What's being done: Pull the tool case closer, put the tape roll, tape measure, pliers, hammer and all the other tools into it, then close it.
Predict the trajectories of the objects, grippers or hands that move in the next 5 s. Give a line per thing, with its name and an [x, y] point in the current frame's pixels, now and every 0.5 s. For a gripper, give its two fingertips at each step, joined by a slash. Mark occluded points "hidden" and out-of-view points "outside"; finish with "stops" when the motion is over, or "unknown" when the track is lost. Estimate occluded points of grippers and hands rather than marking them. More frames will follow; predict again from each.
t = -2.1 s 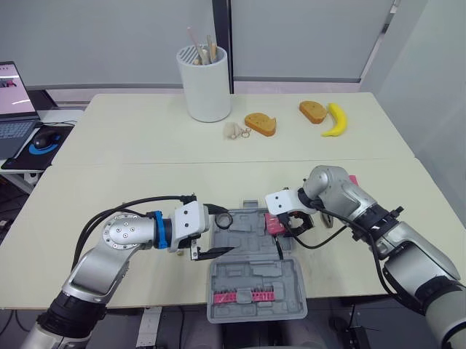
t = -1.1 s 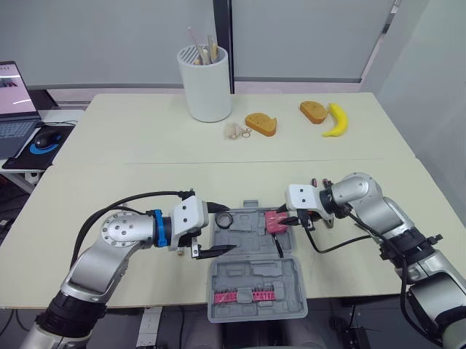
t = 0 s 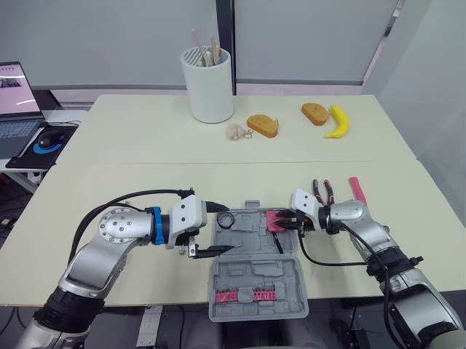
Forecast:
pink and black pliers: [323, 202] [323, 202] [323, 202] [323, 202] [323, 202] [323, 202] [323, 202] [323, 202] [310, 204] [279, 220] [253, 238]
left gripper: [230, 209]/[234, 246] [215, 197]/[224, 232] [98, 220]/[125, 236] [134, 214]/[154, 239] [171, 209]/[183, 241] [212, 201]/[216, 243] [235, 207]/[236, 252] [237, 207]/[237, 252] [215, 211]/[217, 253] [190, 221]/[191, 261] [186, 228]/[185, 269]
right gripper: [275, 214]/[274, 222] [270, 201]/[270, 210] [377, 205]/[366, 213] [366, 210]/[352, 216] [355, 214]/[338, 219] [342, 217]/[319, 221] [334, 212]/[312, 214] [328, 211]/[320, 212] [319, 211]/[314, 216] [295, 220]/[293, 230] [273, 235]/[272, 244]

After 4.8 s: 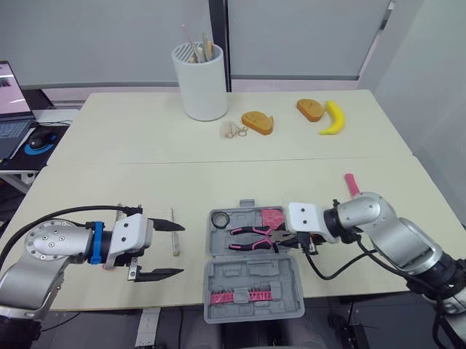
grey tool case: [251, 265] [250, 265] [249, 265] [249, 265] [249, 265] [249, 265] [249, 265] [249, 265] [250, 264] [252, 252] [251, 241]
pink tape measure: [272, 219] [271, 219] [270, 219] [270, 219] [270, 219] [270, 219] [269, 219] [269, 219] [271, 218] [275, 210] [274, 203]
black tape roll: [220, 220] [219, 220] [218, 220] [218, 220] [218, 220] [218, 220] [217, 220] [216, 220] [219, 218] [224, 208] [225, 200]
pink and black pliers: [258, 238] [246, 239] [236, 240] [238, 241] [239, 241] [239, 241] [239, 241] [239, 241] [241, 239] [245, 229] [246, 220]
left gripper: [186, 229]/[184, 270] [186, 227]/[185, 268] [187, 225]/[187, 266] [188, 223]/[188, 264] [189, 223]/[189, 264] [186, 226]/[188, 264] [186, 246]/[188, 265] [199, 258]/[198, 262] [211, 255]/[209, 257] [217, 241]/[215, 243] [218, 231]/[216, 233]
right gripper: [279, 235]/[277, 244] [265, 236]/[264, 244] [255, 233]/[254, 245] [248, 225]/[251, 244] [238, 234]/[241, 245] [239, 235]/[239, 240] [281, 243]/[281, 246] [300, 250]/[300, 253] [289, 250]/[289, 252] [285, 242]/[285, 244] [284, 233]/[284, 235]

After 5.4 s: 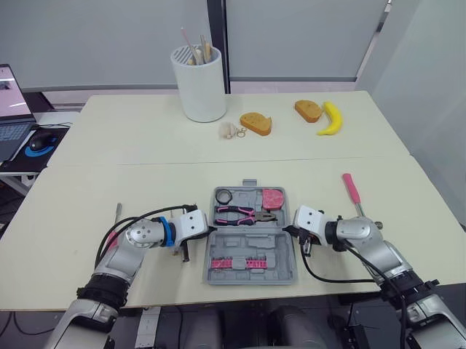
small clear screwdriver: [174, 235] [174, 235] [173, 235] [172, 236] [171, 236] [173, 235] [177, 234] [176, 234] [164, 236] [184, 214] [213, 221]
left gripper: [217, 228]/[216, 230] [216, 228]/[215, 230] [158, 218]/[165, 224] [107, 217]/[125, 224] [96, 239]/[124, 243] [110, 245]/[143, 245] [146, 233]/[179, 231] [165, 228]/[186, 227] [162, 230]/[169, 229] [186, 208]/[190, 212] [215, 216]/[218, 221]
right gripper: [282, 228]/[283, 230] [282, 228]/[283, 230] [331, 218]/[327, 224] [363, 205]/[355, 219] [345, 192]/[338, 219] [313, 187]/[311, 226] [279, 194]/[285, 236] [277, 196]/[283, 238] [277, 197]/[283, 238] [283, 199]/[285, 240] [290, 210]/[288, 250]

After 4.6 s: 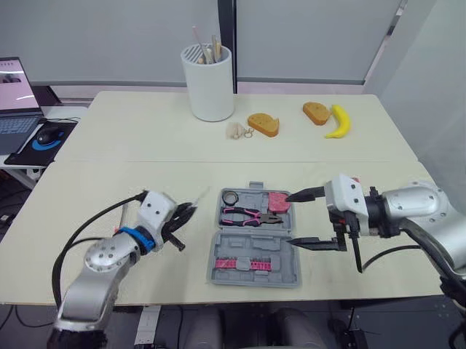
small clear screwdriver: [189, 209] [219, 224] [243, 236] stops
left gripper: [192, 203]/[197, 207] [221, 219]/[223, 224] [244, 232]/[244, 238] [246, 234]/[246, 239] [244, 237]/[246, 242] [244, 230]/[247, 242] [238, 221]/[239, 239] [241, 235]/[242, 239] [241, 229]/[242, 233] [180, 234]/[190, 240] [80, 250]/[105, 260]
right gripper: [285, 200]/[285, 241] [291, 212]/[288, 253] [296, 222]/[291, 262] [296, 221]/[290, 260] [295, 221]/[290, 260] [294, 219]/[288, 258] [294, 218]/[288, 257] [293, 220]/[288, 258] [293, 217]/[287, 256] [337, 219]/[325, 252] [412, 224]/[389, 250]

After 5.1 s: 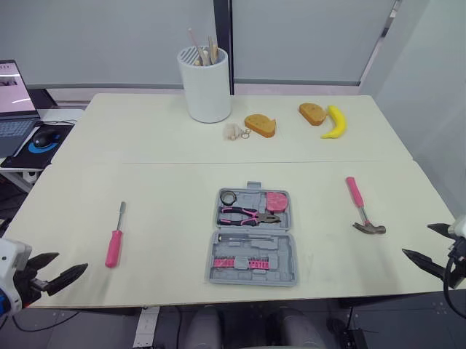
pink-handled hammer: [361, 206] [361, 206] [361, 206] [361, 206] [360, 205] [358, 205] [346, 214] [333, 224] [324, 227] [321, 227] [320, 228]
left gripper: [60, 254]/[88, 264] [108, 230]/[129, 250] [156, 206]/[170, 235] [219, 190]/[223, 229] [250, 196]/[250, 238] [253, 204]/[252, 247] [247, 215]/[245, 259] [240, 226]/[237, 272] [236, 231]/[234, 277] stops
right gripper: [427, 225]/[402, 249] [417, 214]/[392, 237] [407, 202]/[383, 224] [377, 204]/[360, 210] [368, 208]/[355, 210] [365, 209]/[357, 213] [353, 221]/[346, 225] [339, 236]/[331, 240] [332, 238]/[323, 241] [339, 225]/[324, 230] [338, 221]/[321, 225]

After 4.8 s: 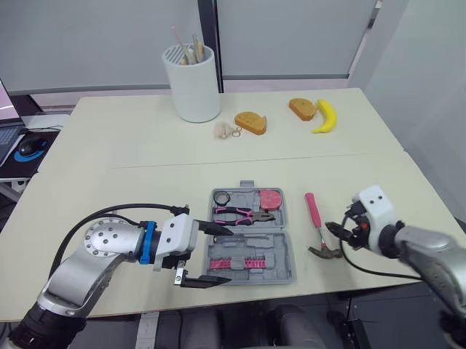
pink-handled hammer: [320, 228] [320, 228] [320, 228] [320, 228] [323, 231] [327, 234] [330, 234] [328, 233] [328, 233] [330, 228] [327, 225]
left gripper: [234, 233]/[232, 280] [239, 231]/[239, 276] [241, 234]/[243, 279] [242, 233]/[244, 278] [241, 231]/[243, 276] [241, 230]/[242, 274] [244, 228]/[245, 272] [253, 222]/[248, 266] [253, 222]/[249, 265] [244, 227]/[241, 270] [242, 226]/[239, 269]
right gripper: [342, 218]/[325, 223] [332, 225]/[316, 228] [324, 233]/[311, 236] [324, 237]/[317, 238] [326, 239]/[319, 240] [328, 241]/[321, 242] [340, 247]/[328, 230] [339, 237]/[322, 241] [330, 239]/[320, 239] [337, 237]/[329, 239] [335, 232]/[327, 235]

